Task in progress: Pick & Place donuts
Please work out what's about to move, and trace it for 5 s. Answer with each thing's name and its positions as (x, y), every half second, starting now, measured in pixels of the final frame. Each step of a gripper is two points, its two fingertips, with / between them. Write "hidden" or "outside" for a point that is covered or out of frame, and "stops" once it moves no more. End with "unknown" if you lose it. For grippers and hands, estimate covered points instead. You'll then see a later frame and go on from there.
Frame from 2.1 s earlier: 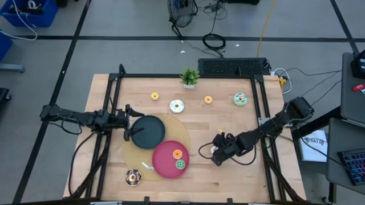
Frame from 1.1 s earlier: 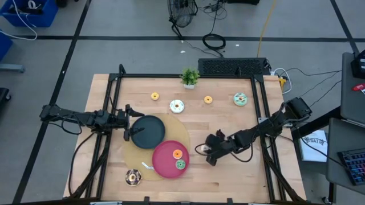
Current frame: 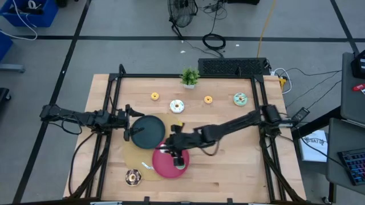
robot's right gripper: (165, 150)/(164, 144) (169, 149)/(169, 144) (170, 150)/(170, 144) (169, 151)/(170, 142) (170, 149)/(171, 140) (179, 149)/(179, 140) (184, 150)/(185, 141) (195, 148)/(197, 139) (202, 141)/(206, 133) (190, 146)/(191, 136) (199, 142)/(199, 133)

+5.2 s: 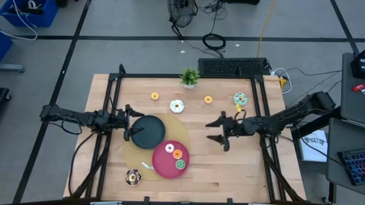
robot's right gripper: (206, 135)/(206, 125) (211, 107)/(216, 100) (211, 96)/(218, 90) (210, 93)/(215, 89) (206, 101)/(212, 95) stops

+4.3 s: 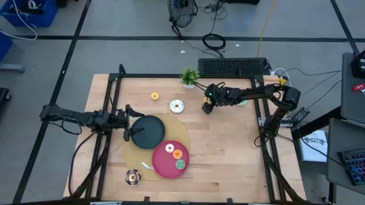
small yellow-orange donut: (208, 100) (208, 100) (208, 100) (208, 100) (208, 100) (208, 100) (208, 100) (205, 102) (193, 113) (179, 133) (172, 154)
robot's right gripper: (204, 104)/(211, 98) (206, 102)/(212, 96) (205, 103)/(211, 98) (206, 104)/(212, 98) (206, 104)/(212, 98) (206, 104)/(213, 99) (207, 103)/(212, 99) (202, 104)/(207, 100) (191, 112)/(194, 108) (177, 139)/(178, 133) (169, 158)/(169, 151)

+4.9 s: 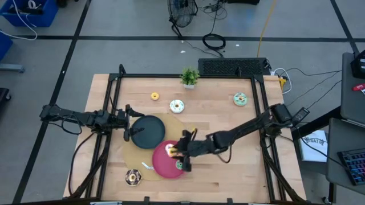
small yellow-orange donut: (172, 152) (171, 161) (171, 170) stops
robot's left gripper: (145, 115)/(145, 128) (145, 115)/(145, 128) (145, 115)/(145, 128) (145, 115)/(145, 128) (145, 115)/(145, 128) (145, 115)/(145, 128) (145, 115)/(145, 128) (145, 113)/(145, 127) (145, 113)/(145, 125) (145, 113)/(146, 124) (139, 100)/(147, 107)
robot's right gripper: (171, 155)/(172, 147) (169, 170)/(169, 163) (170, 175)/(170, 169) (170, 174)/(169, 165) (172, 175)/(171, 166) (192, 175)/(189, 165) (218, 153)/(216, 144) (227, 142)/(223, 133) (228, 130)/(226, 122) (226, 118)/(227, 111) (226, 118)/(227, 111)

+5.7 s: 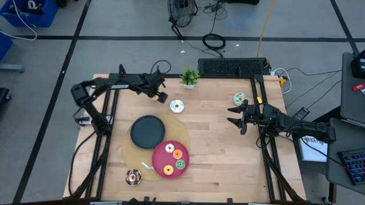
robot's left gripper: (154, 92)/(163, 98) (149, 89)/(157, 97) (149, 89)/(155, 98) (149, 90)/(153, 101) (149, 91)/(154, 101) (149, 92)/(154, 101) (150, 92)/(155, 101) (151, 95)/(155, 100) (154, 96)/(157, 101) (160, 100)/(162, 105) (170, 105)/(171, 110)

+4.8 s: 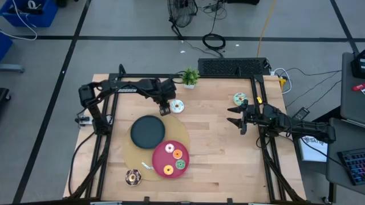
small yellow donut: hidden (173, 121) hidden hidden hidden hidden hidden hidden hidden hidden (164, 159)
robot's left gripper: (167, 101)/(168, 106) (172, 120)/(172, 126) (168, 146)/(167, 153) (168, 155)/(167, 163) (169, 156)/(168, 163) (166, 153)/(165, 160) (165, 153)/(165, 160) (165, 153)/(165, 160) (164, 153)/(165, 162) (163, 153)/(161, 165) (144, 175)/(142, 187)

